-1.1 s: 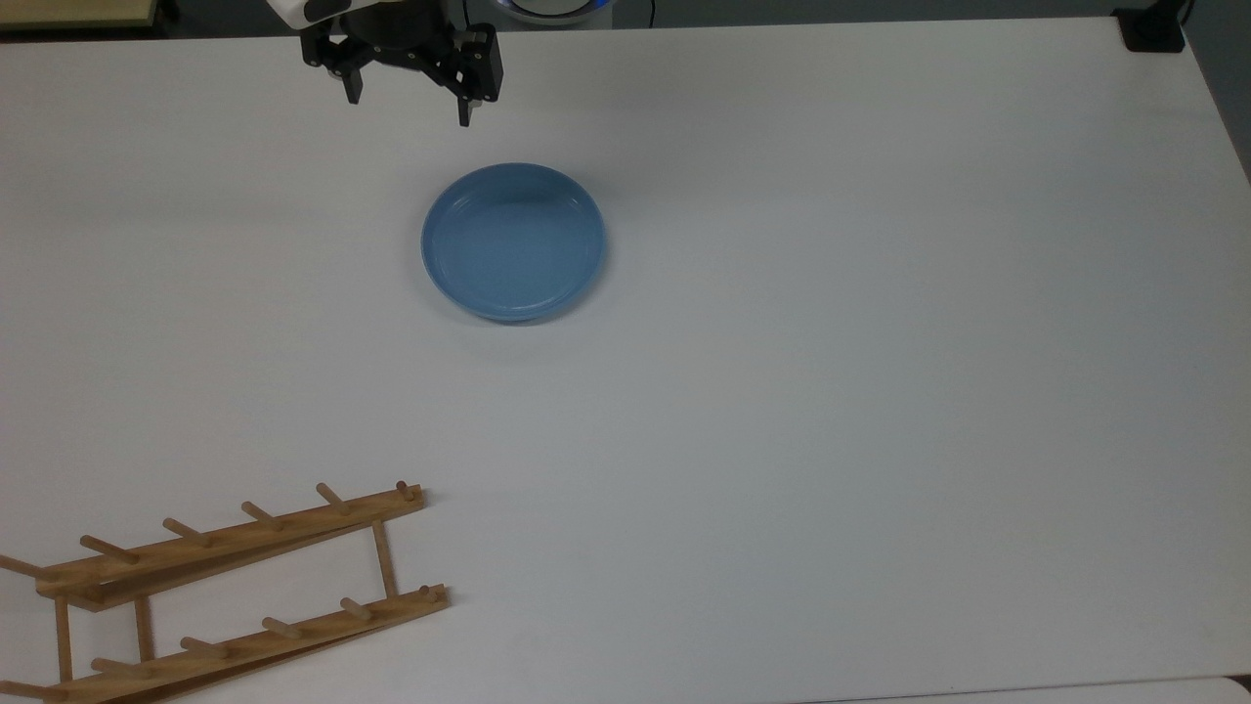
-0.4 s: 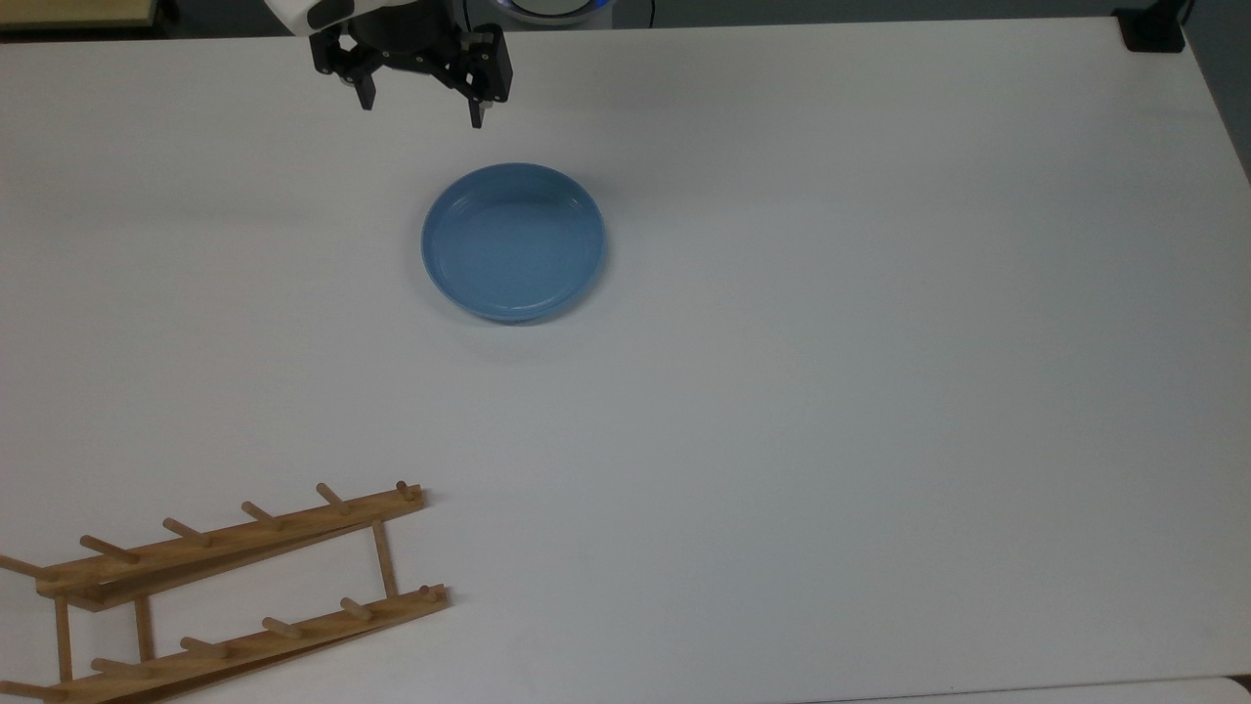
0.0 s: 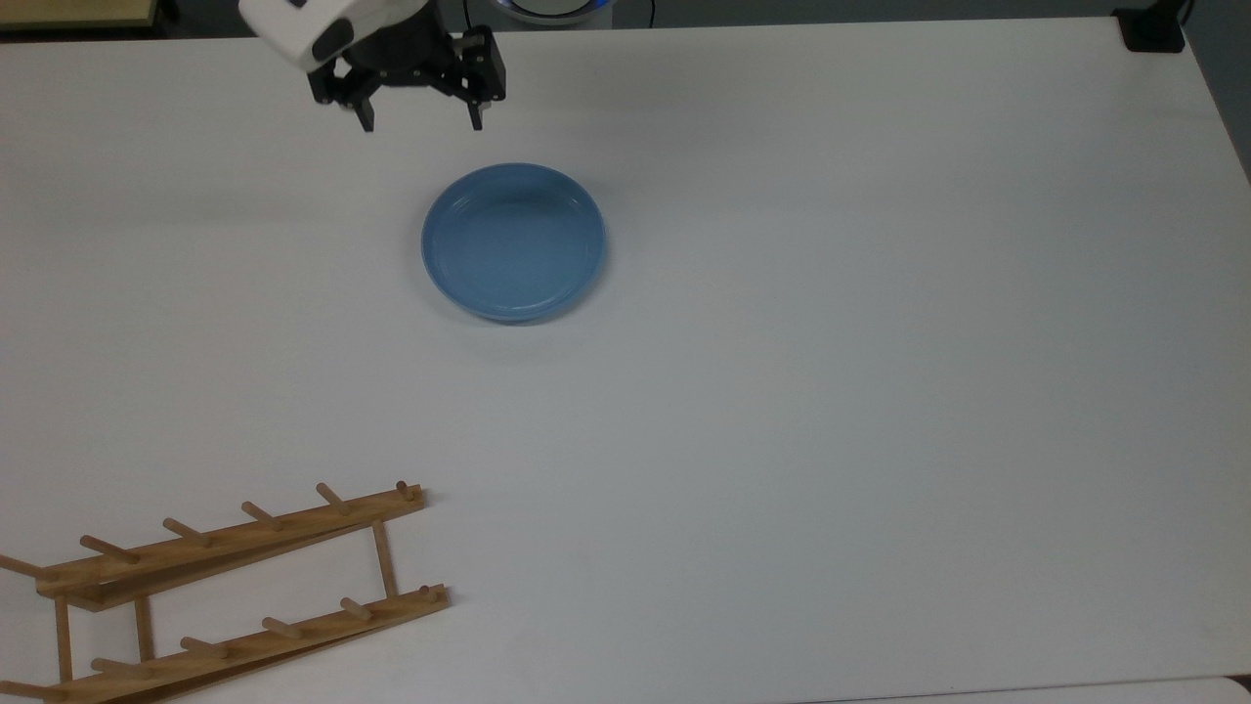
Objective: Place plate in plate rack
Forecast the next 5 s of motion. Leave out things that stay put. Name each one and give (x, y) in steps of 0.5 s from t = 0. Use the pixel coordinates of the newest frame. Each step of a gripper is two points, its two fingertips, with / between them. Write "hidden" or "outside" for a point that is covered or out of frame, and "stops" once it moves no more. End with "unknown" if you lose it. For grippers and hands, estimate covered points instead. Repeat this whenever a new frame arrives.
blue plate: (514, 242) (514, 242) (514, 242) (514, 242) (528, 253) (497, 264) (386, 288) (188, 346) (166, 397) (99, 431) (120, 478)
gripper: (374, 124)/(474, 123) (360, 233)/(447, 216) (403, 268)/(459, 256) (421, 276)/(453, 268) (441, 273)/(447, 272) (401, 271)/(406, 270) (263, 263)/(270, 263) (59, 247)/(67, 251) (79, 284)/(85, 289) (16, 300)/(22, 306) (51, 358)/(56, 364)

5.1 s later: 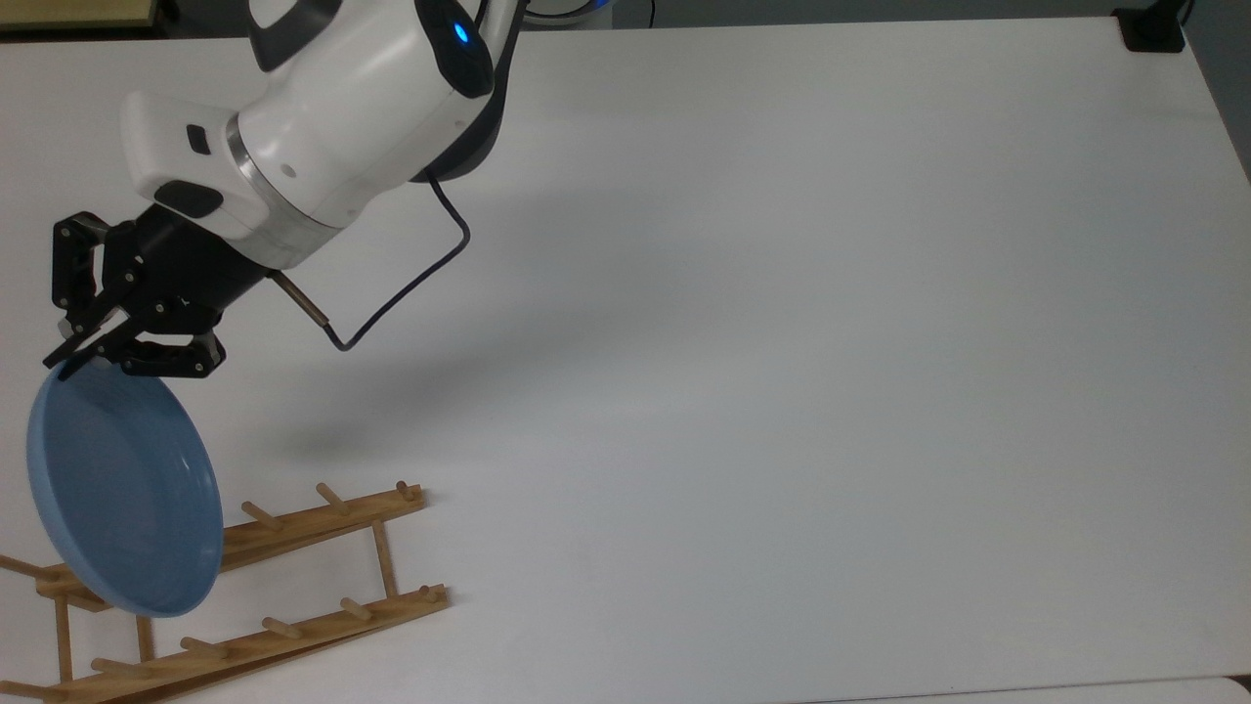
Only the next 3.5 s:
blue plate: (125, 487) (142, 507) (160, 532) (180, 549) (194, 562) (201, 575) stops
gripper: (55, 363)/(60, 369) (78, 388)/(83, 394) (101, 413)/(106, 419) (119, 430)/(124, 435) (139, 448)/(144, 453) (114, 425)/(154, 469) (105, 388)/(180, 490) (260, 310)/(339, 389)

